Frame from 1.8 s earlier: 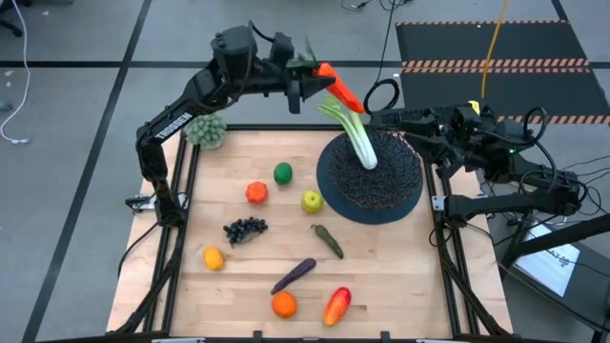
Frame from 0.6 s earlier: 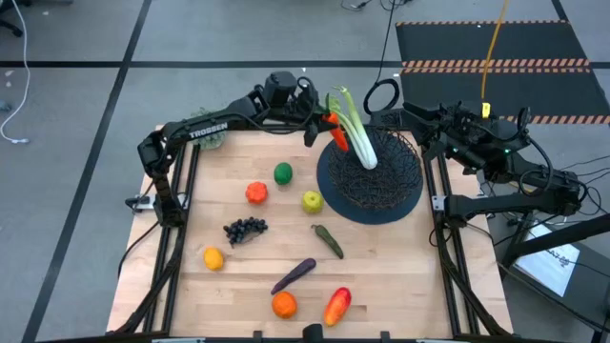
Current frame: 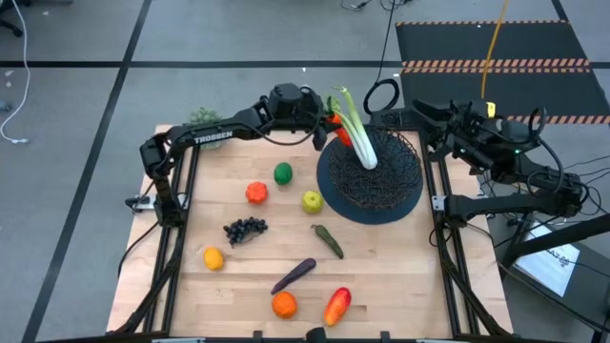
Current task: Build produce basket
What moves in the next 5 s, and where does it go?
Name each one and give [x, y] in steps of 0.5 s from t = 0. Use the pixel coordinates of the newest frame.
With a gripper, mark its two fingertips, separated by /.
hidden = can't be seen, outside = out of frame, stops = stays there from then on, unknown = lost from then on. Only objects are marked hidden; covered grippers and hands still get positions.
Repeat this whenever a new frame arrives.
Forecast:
orange carrot: [339, 128] [342, 137] [346, 146] [348, 151] stops
robot's left gripper: [339, 118]/[342, 127] [351, 135]/[354, 143] [350, 138]/[353, 147] [352, 146]/[354, 155] [352, 149]/[354, 158] [350, 148]/[353, 159] [351, 136]/[356, 151] [354, 121]/[359, 138] [340, 85]/[348, 102] [312, 85]/[323, 99] [306, 137]/[312, 144]
robot's right gripper: [411, 110]/[413, 101] [413, 110]/[415, 102] [414, 109]/[416, 102] [414, 109]/[415, 102] [413, 111]/[414, 103] [413, 111]/[414, 104] [412, 113]/[412, 106] [411, 115]/[411, 108] [408, 117]/[409, 110] [406, 119]/[406, 113] [401, 138]/[398, 131]

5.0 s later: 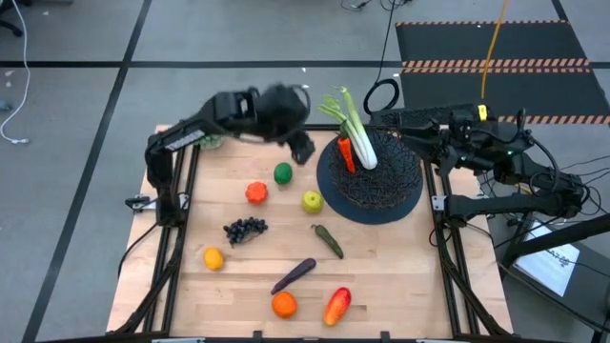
robot's left gripper: [306, 137]/[312, 144] [284, 202]/[288, 210] [270, 249]/[273, 257] [249, 243]/[253, 250] [203, 248]/[213, 255] [205, 257]/[224, 262] [205, 259]/[223, 263] [209, 256]/[227, 262] [216, 255]/[228, 269] [217, 255]/[225, 271] [213, 264]/[218, 276]
robot's right gripper: [401, 138]/[398, 131] [392, 160]/[390, 154] [388, 167]/[385, 162] [370, 162]/[371, 159] [347, 158]/[349, 156] [343, 158]/[345, 156] stops

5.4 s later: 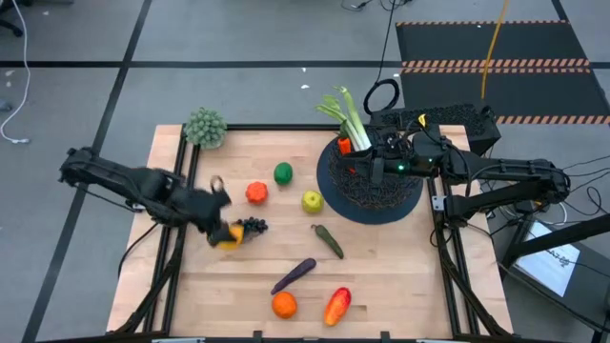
yellow lemon: [229, 236] [243, 172] [245, 161] [246, 149] [247, 143] [247, 145] [251, 149] [270, 159] [292, 169] [307, 176] [308, 177]
robot's left gripper: [231, 232]/[237, 240] [246, 170]/[248, 168] [255, 156]/[252, 148] [253, 150]/[252, 146] [247, 135]/[251, 140] [248, 135]/[254, 151] [252, 141]/[256, 153] [273, 153]/[276, 161] [301, 162]/[302, 171] [311, 171]/[312, 182] [312, 171]/[314, 181]
robot's right gripper: [343, 160]/[345, 155] [343, 177]/[343, 170] [348, 192]/[345, 184] [350, 197]/[346, 188] [350, 196]/[345, 187] [343, 176]/[343, 170] [343, 172]/[343, 169] [333, 184]/[334, 176] [313, 196]/[316, 181] [312, 189]/[315, 174] [312, 185]/[315, 175]

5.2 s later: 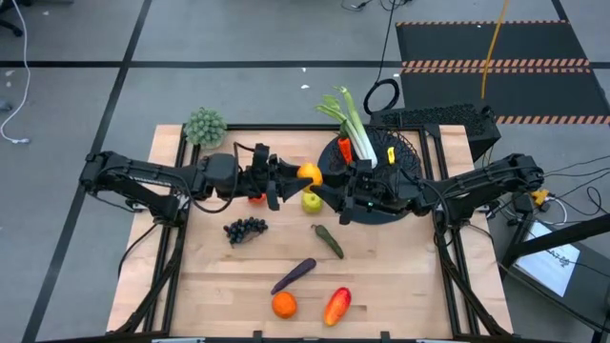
yellow lemon: [309, 177] [331, 151] [364, 127] [376, 141] [384, 149] [390, 157] [394, 170] stops
robot's left gripper: [312, 169]/[313, 179] [281, 141]/[288, 153] [274, 139]/[285, 149] [274, 140]/[286, 149] [274, 146]/[285, 156] [278, 155]/[287, 166] [279, 162]/[288, 173] [273, 185]/[281, 199] [239, 180]/[254, 192] [240, 184]/[256, 196] [241, 189]/[261, 200]
robot's right gripper: [312, 185]/[315, 175] [334, 154]/[338, 146] [367, 130]/[374, 124] [374, 147]/[385, 146] [382, 151]/[394, 151] [381, 157]/[393, 158] [375, 153]/[389, 155] [365, 162]/[373, 163] [360, 173]/[367, 171] [361, 171]/[368, 165] [361, 168]/[368, 158]

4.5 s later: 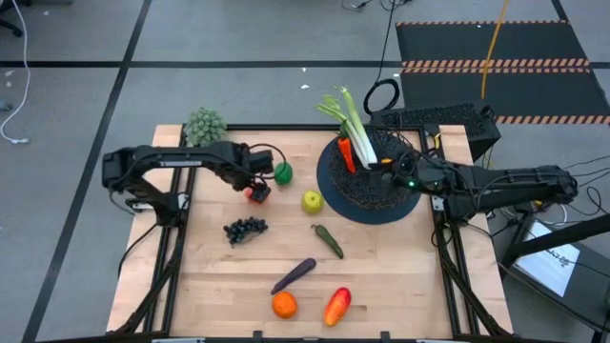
red-orange bell pepper: [255, 192] [256, 192] [255, 192] [256, 194] [257, 186] [262, 156] [267, 126] [270, 118] [280, 109] [286, 104] [290, 100]
robot's left gripper: [240, 184]/[256, 196] [241, 189]/[261, 200] [248, 185]/[267, 196] [247, 190]/[265, 202] [249, 184]/[266, 195] [268, 165]/[280, 170] [272, 127]/[268, 128] [277, 116]/[265, 117] [288, 109]/[278, 111] [303, 114]/[298, 116] [299, 102]/[296, 104]
robot's right gripper: [361, 171]/[368, 165] [361, 168]/[368, 158] [361, 169]/[367, 158] [361, 168]/[367, 157] [360, 159]/[364, 153] [344, 164]/[348, 159] [310, 173]/[318, 158] [321, 150]/[336, 127] [319, 149]/[340, 122] [319, 130]/[342, 104] [303, 124]/[321, 97]

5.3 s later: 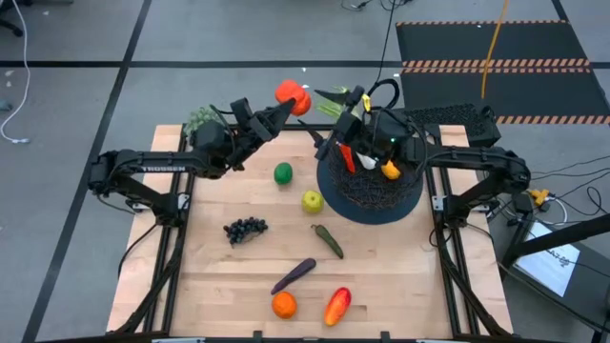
red-orange bell pepper: [293, 97] [298, 103] [302, 108] [316, 106] [335, 118] [359, 146] [371, 162] [373, 176] [368, 180] [363, 183] [359, 186]
robot's left gripper: [297, 97]/[296, 100] [300, 101]/[300, 104] [307, 110]/[305, 113] [310, 118]/[308, 120] [277, 130]/[281, 135] [246, 161]/[258, 172] [254, 164]/[269, 174] [267, 156]/[279, 165] [271, 160]/[282, 168] [274, 177]/[283, 187] [273, 188]/[283, 202]
robot's right gripper: [300, 119]/[317, 92] [298, 118]/[313, 90] [294, 117]/[307, 95] [298, 117]/[312, 96] [327, 119]/[343, 104] [348, 157]/[361, 151] [377, 177]/[393, 172] [358, 185]/[372, 184] [361, 174]/[376, 173] [363, 165]/[380, 161] [363, 159]/[368, 159]

